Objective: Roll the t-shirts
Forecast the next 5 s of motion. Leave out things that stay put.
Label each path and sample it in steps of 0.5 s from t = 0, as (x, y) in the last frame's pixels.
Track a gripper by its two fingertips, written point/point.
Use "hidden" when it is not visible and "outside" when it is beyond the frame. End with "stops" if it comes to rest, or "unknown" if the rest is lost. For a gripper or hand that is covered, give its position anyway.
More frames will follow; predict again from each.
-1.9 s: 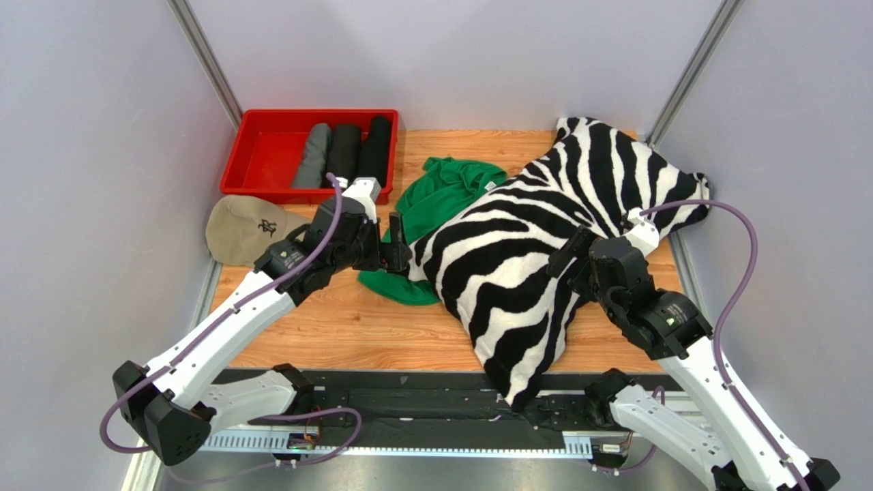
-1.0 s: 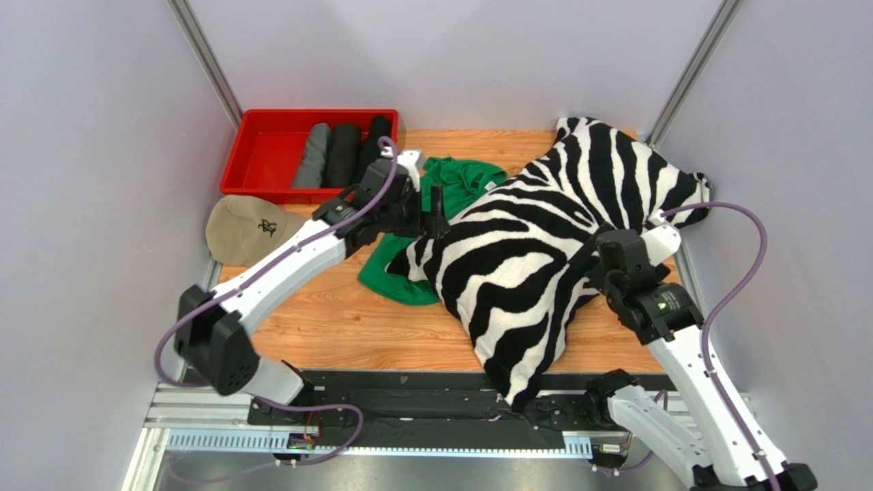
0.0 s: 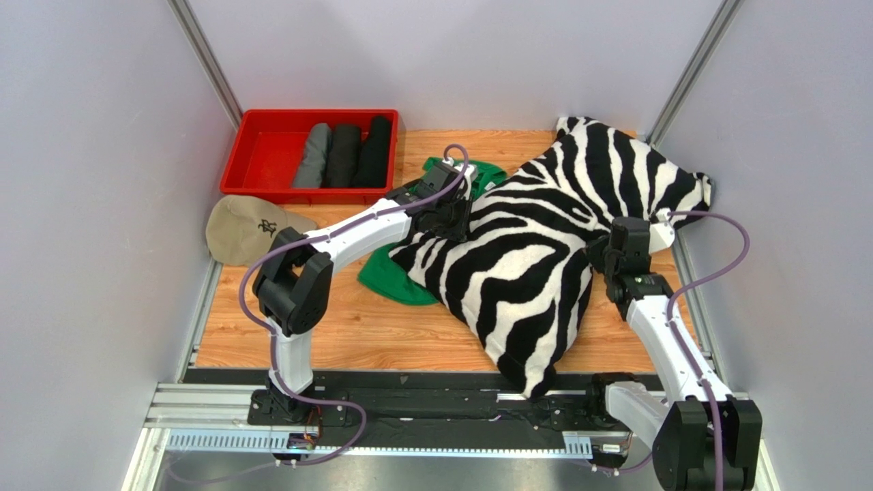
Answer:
zebra-striped blanket: (554, 241) (589, 241) (632, 222) (661, 222) (677, 227) (689, 239) stops
robot's left gripper: (467, 237)/(470, 238) (503, 255)/(503, 255) (575, 281)/(575, 281) (601, 287)/(612, 287) (609, 291)/(627, 291) (589, 288)/(609, 289) (537, 249)/(558, 251) (434, 283)/(457, 284) (440, 286)/(457, 287) (434, 293)/(434, 293) (387, 296)/(387, 296)
robot's right gripper: (590, 245)/(590, 245) (612, 185)/(612, 186) (629, 169)/(630, 169) (662, 174)/(662, 174) (693, 175)/(693, 176) (689, 168)/(714, 179) (602, 162)/(642, 174) (518, 251)/(550, 258) (512, 236)/(538, 243) (498, 235)/(521, 240) (478, 248)/(498, 250)

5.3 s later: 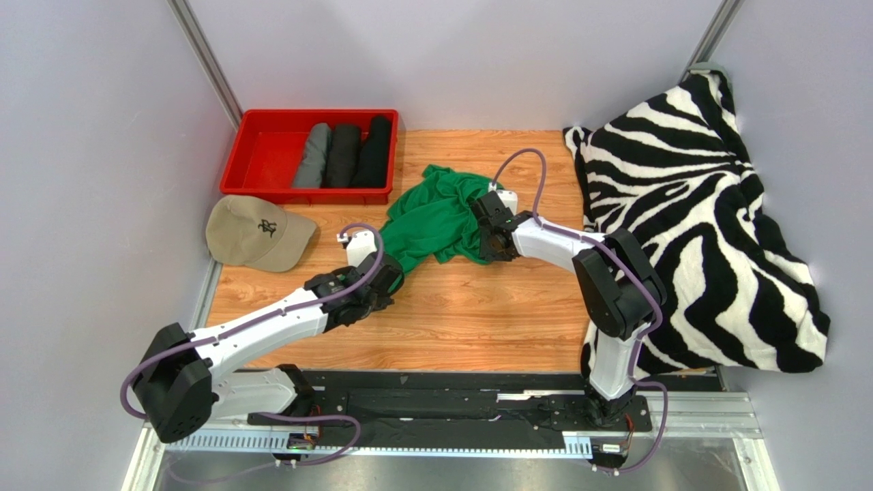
green t-shirt: (439, 222) (457, 228) (437, 216) (466, 157) (459, 102) (457, 211) (460, 222) (458, 224) (457, 234) (459, 256) (458, 261)
robot's left gripper: (381, 293)/(381, 293) (344, 241)/(344, 241) (283, 205)/(283, 205) (347, 58)/(347, 58) (308, 55)/(308, 55) (344, 279)/(344, 279) (347, 293)/(347, 293) (337, 292)/(337, 292) (317, 301)/(317, 301) (306, 314)/(306, 314) (332, 292)/(332, 292)
robot's right gripper: (489, 256)/(497, 256) (541, 201)/(541, 201) (609, 135)/(609, 135) (601, 56)/(601, 56) (652, 58)/(652, 58) (564, 271)/(574, 281) (551, 301)/(570, 314) (551, 318)/(552, 318) (580, 292)/(580, 292) (598, 314)/(598, 314) (566, 294)/(566, 294)

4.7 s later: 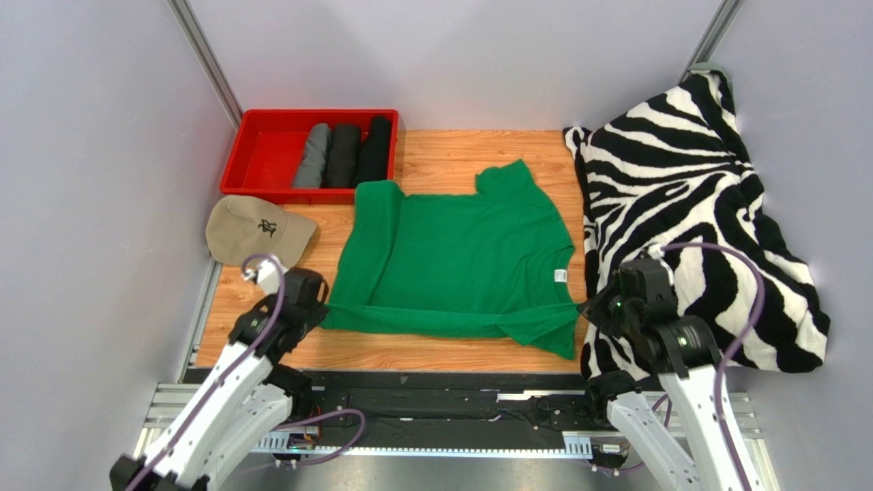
green t-shirt: (458, 261) (457, 262) (470, 225) (497, 200) (493, 248) (491, 261) (491, 258) (491, 258) (491, 258) (491, 258) (488, 251)
robot's left gripper: (316, 308)/(316, 308) (339, 287)/(339, 287) (326, 241)/(326, 241) (286, 220)/(286, 220) (347, 249)/(347, 249) (351, 260)/(355, 258) (344, 240)/(350, 238) (355, 264)/(355, 264) (351, 268)/(351, 268) stops
robot's right gripper: (580, 308)/(580, 308) (562, 288)/(562, 288) (582, 204)/(582, 204) (663, 109)/(663, 109) (564, 135)/(564, 135) (547, 149)/(547, 149) stops

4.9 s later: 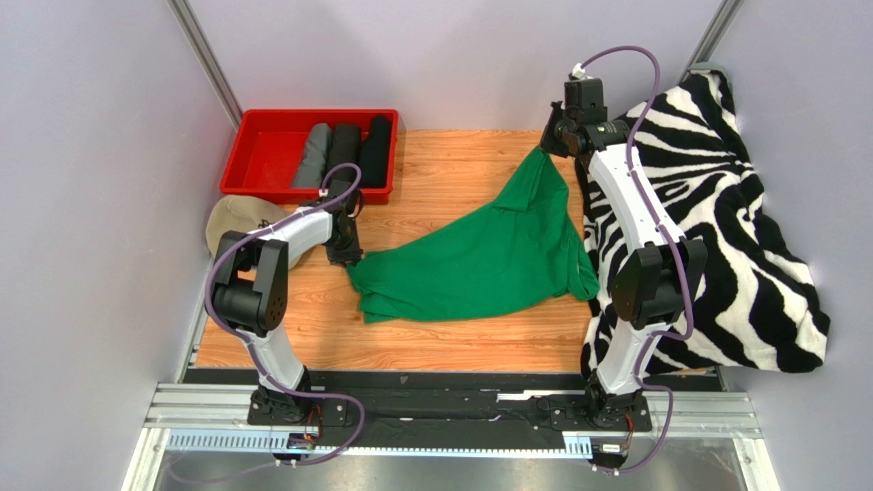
green t-shirt: (491, 256) (472, 222) (462, 192) (481, 238) (461, 229) (469, 118) (471, 128) (448, 221) (445, 248) (445, 257) (445, 257)
robot's left gripper: (346, 265)/(353, 263) (344, 252)/(344, 252) (276, 173)/(276, 173) (181, 205)/(181, 205) (287, 87)/(287, 87) outside (318, 148)/(318, 148) (320, 296)/(320, 296) (299, 323)/(299, 323) (312, 318)/(312, 318) (326, 299)/(326, 299)
robot's right gripper: (546, 145)/(546, 145) (552, 135)/(552, 135) (655, 96)/(655, 96) (820, 146)/(820, 146) (634, 38)/(634, 38) outside (618, 144)/(618, 144) (568, 314)/(568, 314) (581, 332)/(581, 332) (577, 320)/(577, 320) (560, 294)/(560, 294)

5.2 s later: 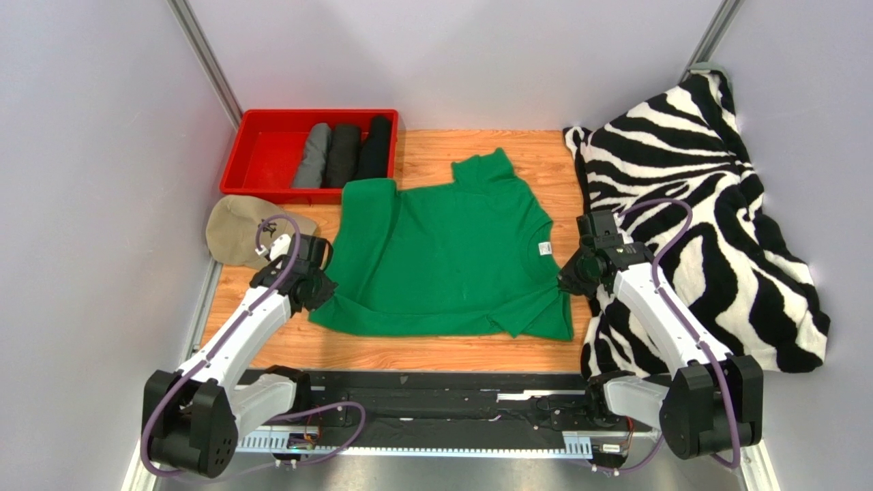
robot's left gripper: (326, 294)/(326, 294) (319, 287)/(319, 287) (319, 286)/(319, 286) (318, 281)/(318, 281) (318, 278)/(318, 278) (314, 275)/(325, 266) (363, 279)/(367, 277) (366, 291)/(369, 289) stops
robot's right gripper: (561, 286)/(561, 286) (568, 276)/(568, 276) (563, 264)/(563, 264) (558, 255)/(558, 255) (553, 252)/(555, 253) (539, 235)/(546, 238) (527, 275)/(542, 283) (517, 286)/(531, 295) (514, 284)/(524, 290) (510, 278)/(510, 278) (494, 250)/(505, 255)

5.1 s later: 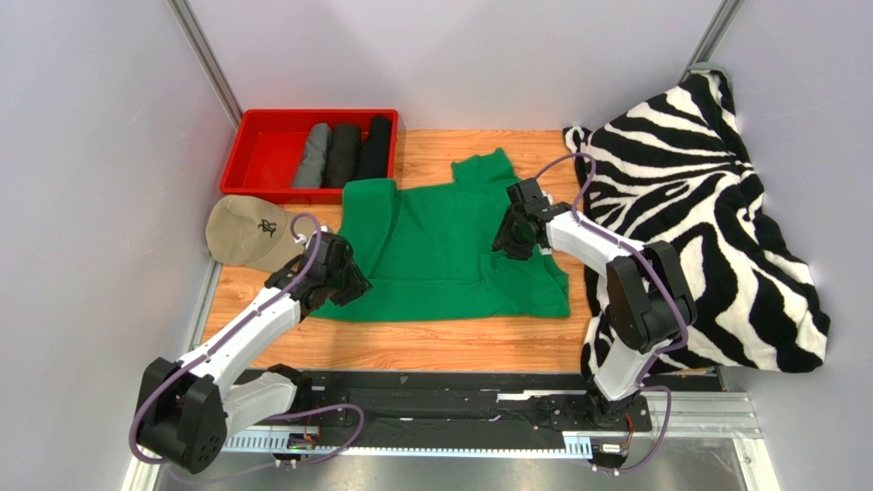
green t-shirt: (445, 248) (445, 248) (451, 255) (465, 271) stops
robot's left gripper: (362, 291)/(370, 286) (372, 295)/(372, 295) (373, 311)/(373, 311) (361, 322)/(363, 321) (349, 245)/(362, 241) (352, 256)/(365, 255) (348, 262)/(348, 262) (335, 269)/(335, 269) (320, 270)/(335, 267) (320, 335)/(328, 327) (317, 345)/(328, 333)
robot's right gripper: (495, 249)/(507, 254) (525, 286)/(533, 290) (543, 303)/(550, 309) (563, 324)/(570, 331) (522, 284)/(533, 289) (524, 300)/(536, 305) stops

